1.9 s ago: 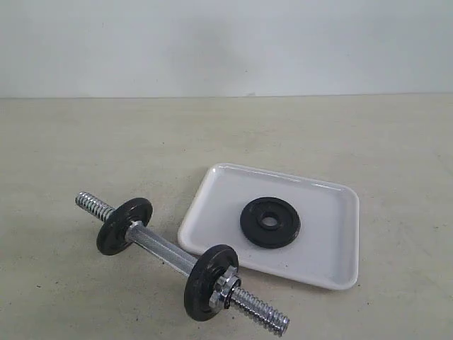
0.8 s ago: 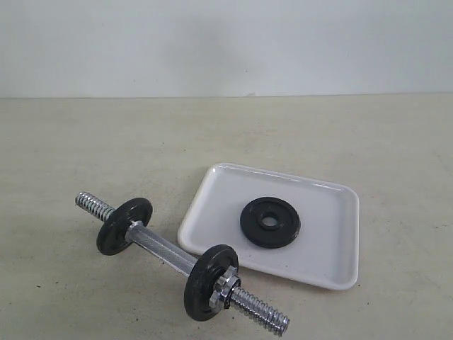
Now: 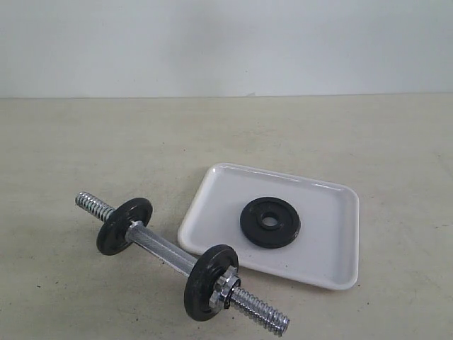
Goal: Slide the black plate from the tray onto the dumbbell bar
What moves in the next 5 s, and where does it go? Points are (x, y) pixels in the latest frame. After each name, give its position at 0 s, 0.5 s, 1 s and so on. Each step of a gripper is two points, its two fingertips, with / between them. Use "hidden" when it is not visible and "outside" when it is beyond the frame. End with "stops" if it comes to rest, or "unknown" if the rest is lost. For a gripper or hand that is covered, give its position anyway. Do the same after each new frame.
robot's left gripper: outside outside outside outside outside outside outside (65, 122)/(81, 96) (155, 227)/(189, 208) (124, 286)/(166, 273) (134, 266)/(174, 252)

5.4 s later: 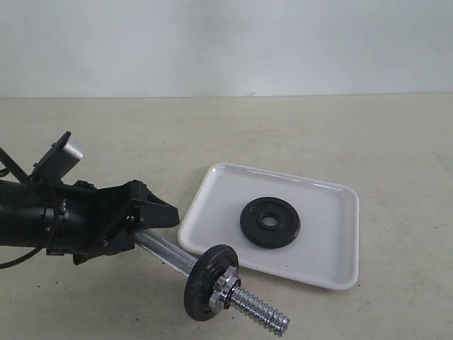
chrome dumbbell with black weights: (176, 260) (176, 260) (182, 256) (191, 249) (198, 241) (193, 239) (180, 240) (153, 239) (106, 234) (88, 228) (90, 226)
robot's left gripper: (136, 241)/(176, 220) (133, 266)/(174, 244) (140, 263)/(181, 242) (152, 259)/(191, 237) (160, 240)/(197, 219) (163, 230)/(191, 215) (166, 225)/(187, 214) (161, 220)/(175, 216) (127, 206)/(142, 206) (121, 204)/(133, 212) (124, 210)/(132, 222)

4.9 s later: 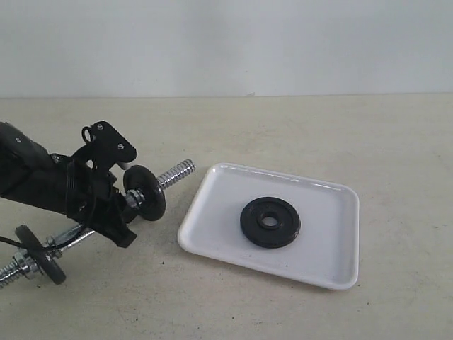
chrome dumbbell with black weights: (90, 226) (91, 226) (91, 226) (91, 226) (93, 227) (92, 235) (90, 204) (91, 205) (91, 205) (91, 207) (91, 210)
robot's left gripper: (123, 208)/(133, 219) (124, 210)/(132, 223) (120, 208)/(138, 233) (121, 218)/(139, 243) (124, 224)/(132, 236) (125, 225)/(131, 238) (122, 182)/(129, 196) (123, 184)/(130, 198) (123, 184)/(130, 198) (123, 186)/(130, 200) (124, 188)/(131, 202)
robot's right gripper: outside outside outside outside outside outside outside outside outside (368, 24)/(369, 23) outside

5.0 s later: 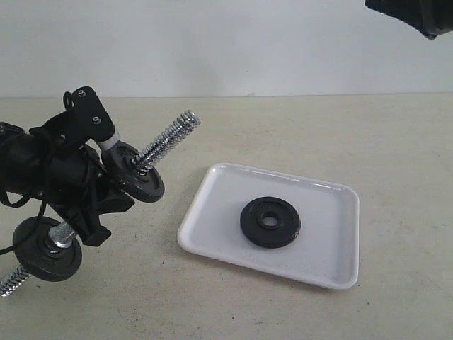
robot's right gripper: outside outside (272, 50)/(331, 65) (243, 129)/(292, 134) (267, 151)/(309, 115) (391, 116)/outside (300, 151)/(360, 137) (265, 141)/(324, 147) (258, 122)/(316, 138) (259, 99)/(315, 124) (236, 179)/(299, 173)

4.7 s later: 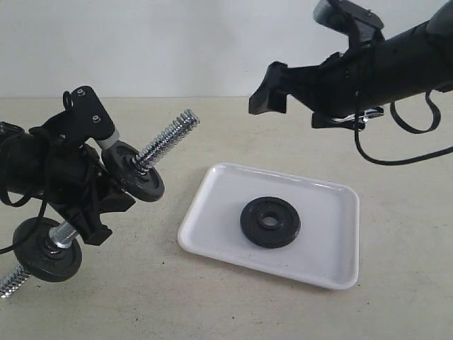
robot's right gripper: (246, 112)/(304, 124) (264, 189)/(329, 176) (256, 215)/(318, 202) (239, 204)/(300, 193) (253, 208)/(313, 184) (240, 233)/(298, 214) (240, 239)/(297, 219) (241, 241)/(298, 220) (243, 243)/(300, 222) (245, 245)/(303, 224) (246, 246)/(304, 225)

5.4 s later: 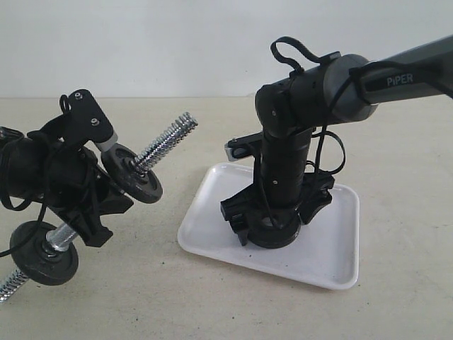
chrome dumbbell with black weights: (88, 212) (88, 212) (88, 212) (88, 212) (88, 212) (88, 212) (94, 210) (107, 205) (119, 200) stops
black weight plate: (270, 222) (270, 223) (271, 223) (271, 223) (274, 212) (283, 168) (277, 135) (254, 115) (233, 97) (228, 102) (223, 107)
robot's left gripper: (122, 188)/(129, 202) (122, 188)/(129, 202) (122, 188)/(129, 202) (122, 188)/(129, 202) (122, 188)/(129, 202) (122, 188)/(129, 202) (122, 188)/(129, 202) (124, 188)/(131, 203) (147, 178)/(153, 194) (146, 172)/(152, 188) (147, 168)/(154, 183)
robot's right gripper: (246, 245)/(304, 224) (244, 242)/(301, 222) (240, 237)/(297, 217) (246, 238)/(295, 221) (248, 241)/(296, 222) (245, 182)/(296, 161) (264, 154)/(312, 145) (233, 121)/(269, 127) (211, 89)/(241, 102) (210, 90)/(242, 105) (195, 102)/(229, 114)

